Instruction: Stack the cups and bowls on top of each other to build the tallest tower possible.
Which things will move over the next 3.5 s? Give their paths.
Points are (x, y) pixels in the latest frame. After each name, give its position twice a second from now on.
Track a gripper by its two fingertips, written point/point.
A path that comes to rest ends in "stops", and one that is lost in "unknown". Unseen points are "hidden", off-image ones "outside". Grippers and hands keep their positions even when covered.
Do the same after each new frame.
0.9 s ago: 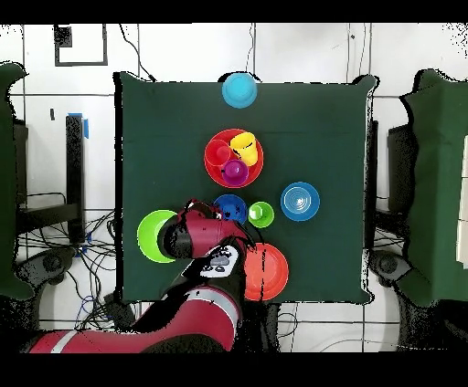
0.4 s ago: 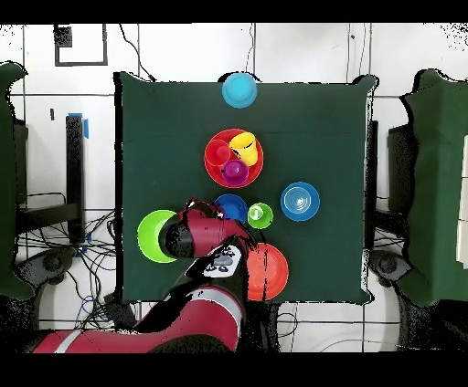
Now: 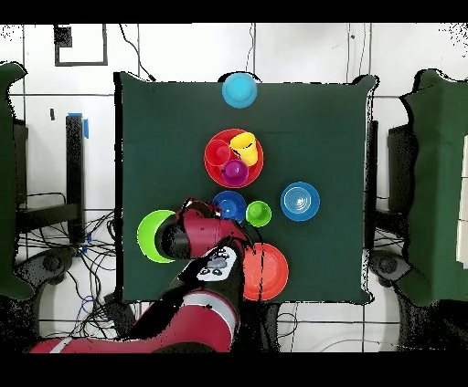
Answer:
dark blue cup: (229, 207) (223, 203) (227, 207) (230, 199) (235, 178) (252, 141) (262, 114) (255, 100)
gripper: (213, 200)/(213, 200) (207, 195)/(207, 195) (211, 199)/(211, 199) (212, 192)/(212, 192) (219, 161)/(219, 161) (238, 117)/(238, 117) (245, 98)/(245, 98) (229, 82)/(229, 82)

